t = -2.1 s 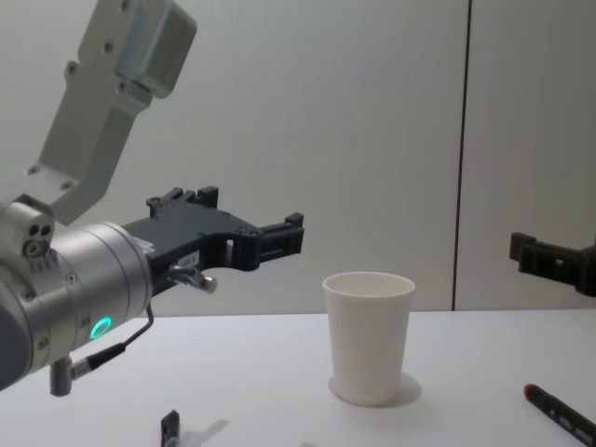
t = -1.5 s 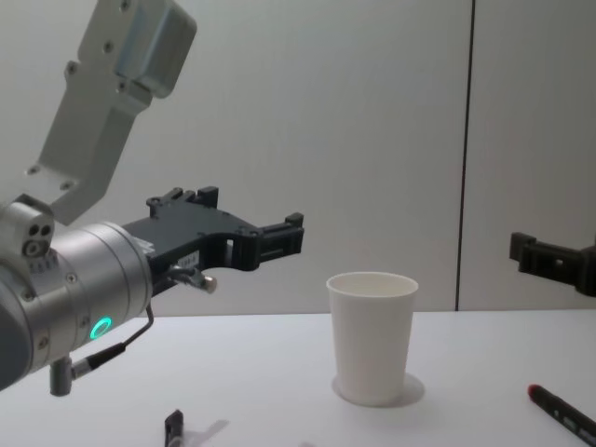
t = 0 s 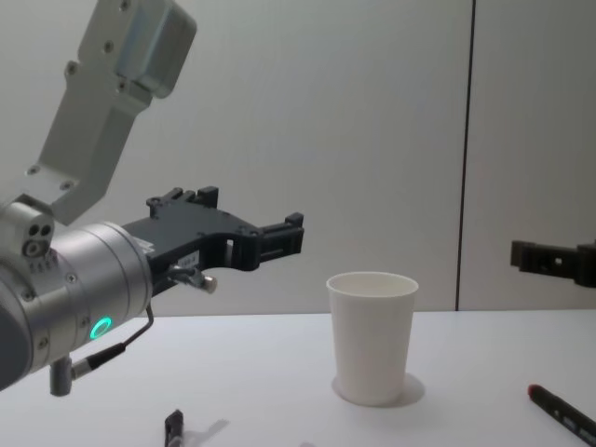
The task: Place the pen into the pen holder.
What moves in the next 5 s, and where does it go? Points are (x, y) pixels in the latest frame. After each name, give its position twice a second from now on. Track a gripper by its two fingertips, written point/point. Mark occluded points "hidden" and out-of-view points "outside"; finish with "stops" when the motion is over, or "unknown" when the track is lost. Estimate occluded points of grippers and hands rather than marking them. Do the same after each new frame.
right gripper: (517, 252)/(594, 251) (531, 291)/(594, 291) (540, 327)/(594, 325) (537, 345)/(594, 342) (528, 357)/(591, 353) (518, 369)/(586, 365) (511, 380)/(580, 374) (509, 388)/(574, 381) (507, 396)/(568, 388) (519, 404)/(555, 393) (534, 407)/(549, 397)

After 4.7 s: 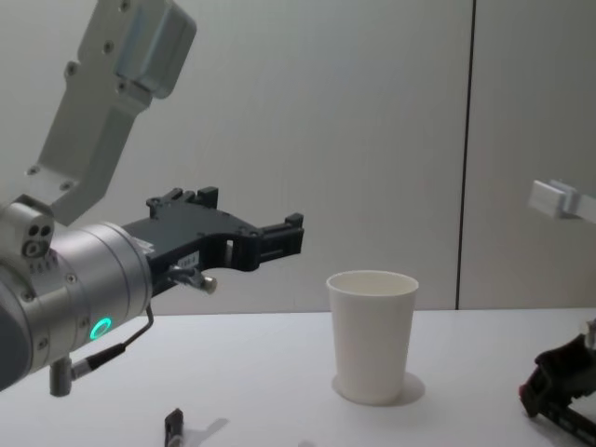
black marker with red ends: (570, 421) (568, 419) (562, 384) (555, 336) (547, 287) (536, 239) (513, 186) (477, 160) (438, 142) (404, 165) (389, 187)
right gripper: (528, 407)/(548, 395) (537, 407)/(549, 398) (529, 366)/(541, 357) (518, 312)/(531, 304) (508, 258)/(521, 250) (496, 201)/(510, 193) (479, 145)/(495, 136) (450, 119)/(467, 109) (418, 101)/(437, 90) (387, 125)/(407, 115) (373, 147)/(392, 138)

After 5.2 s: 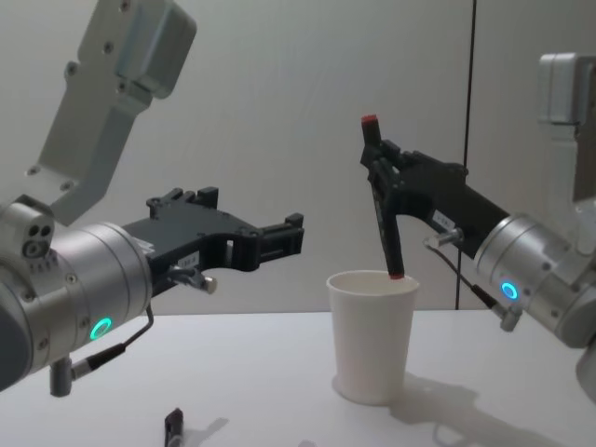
black marker with red ends: (383, 197) (355, 309) (360, 309) (356, 311) stops
left gripper: (210, 195)/(297, 222) (210, 195)/(297, 222) (210, 195)/(297, 222) (210, 195)/(297, 222) (210, 195)/(297, 222) (210, 195)/(297, 222) (210, 195)/(297, 222) (210, 195)/(297, 222) (210, 196)/(296, 223) (190, 214)/(277, 241) (163, 253)/(251, 281)
right gripper: (367, 156)/(386, 147) (346, 165)/(380, 156) (335, 168)/(394, 155) (366, 162)/(429, 151) (402, 161)/(469, 152) (459, 177)/(529, 170) (516, 194)/(590, 188) (551, 224)/(594, 221) (562, 235)/(594, 231) (565, 238)/(594, 234) (566, 239)/(594, 236)

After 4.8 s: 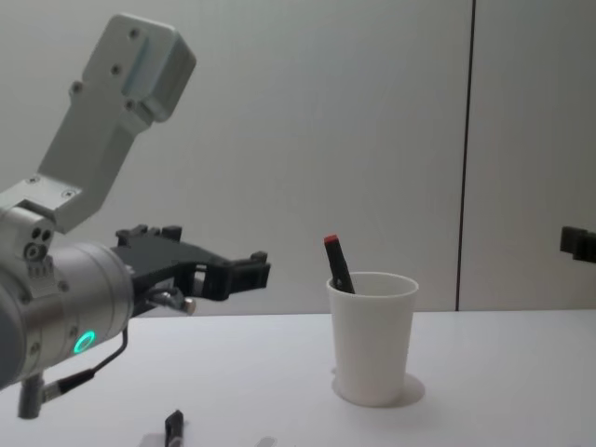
black and silver ballpoint pen: (170, 445) (170, 445) (170, 445) (170, 445) (170, 445) (170, 445) (170, 445) (166, 445) (160, 439) (159, 416) (176, 351)
left gripper: (174, 234)/(262, 261) (147, 281)/(236, 311) (135, 330)/(225, 358) (124, 372)/(215, 397) (117, 405)/(208, 428) (115, 434)/(206, 445) (128, 445)/(199, 445) (145, 445)/(178, 445) (151, 439)/(166, 442) (153, 416)/(168, 422) (170, 351)/(185, 356)

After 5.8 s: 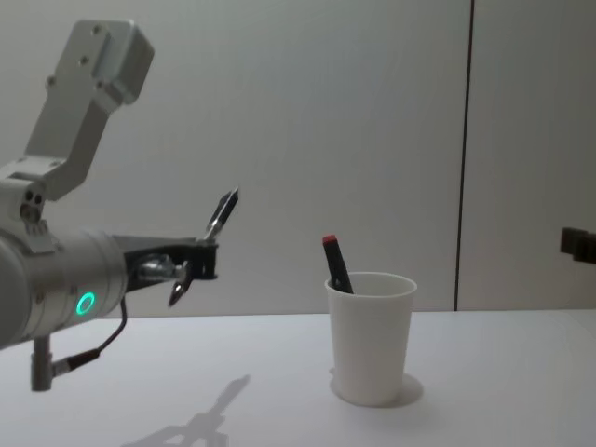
black and silver ballpoint pen: (204, 247) (258, 210) (319, 190) (381, 184) (433, 177) (454, 174) (468, 171) stops
left gripper: (197, 246)/(211, 250) (249, 210)/(262, 215) (309, 189)/(321, 195) (368, 184)/(381, 190) (418, 178)/(432, 185) (438, 175)/(453, 181) (452, 172)/(467, 179) stops
right gripper: (566, 239)/(594, 236) (566, 239)/(594, 236) (566, 239)/(594, 236) (566, 239)/(594, 236) (566, 239)/(594, 236) (566, 239)/(594, 235) (565, 238)/(594, 235) (567, 201)/(594, 209) (569, 165)/(594, 184) (571, 128)/(594, 158) (547, 115)/(580, 158)

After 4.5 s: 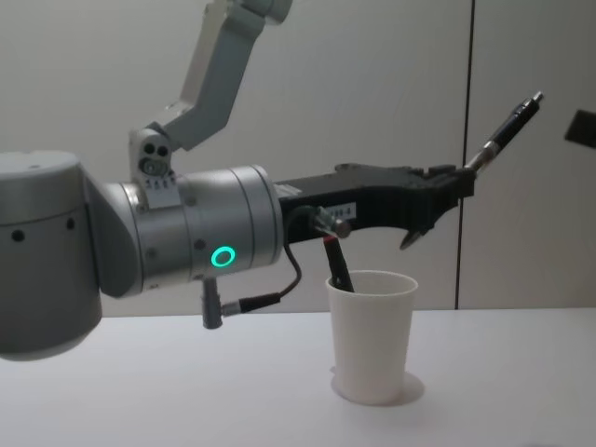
black and silver ballpoint pen: (471, 170) (471, 170) (471, 170) (471, 170) (471, 170) (471, 170) (472, 170) (473, 170) (480, 166) stops
left gripper: (454, 171)/(469, 178) (454, 171)/(469, 178) (454, 171)/(469, 178) (454, 171)/(469, 178) (454, 171)/(469, 178) (454, 171)/(469, 178) (454, 171)/(469, 178) (454, 171)/(469, 178) (454, 171)/(469, 178) (454, 171)/(470, 178) (443, 170)/(484, 178)
right gripper: (571, 128)/(594, 158) (547, 115)/(580, 158) (522, 103)/(565, 158) (499, 94)/(548, 160) (479, 101)/(527, 167) (459, 108)/(507, 174) (465, 112)/(501, 162) (490, 114)/(506, 136) (500, 109)/(513, 125) stops

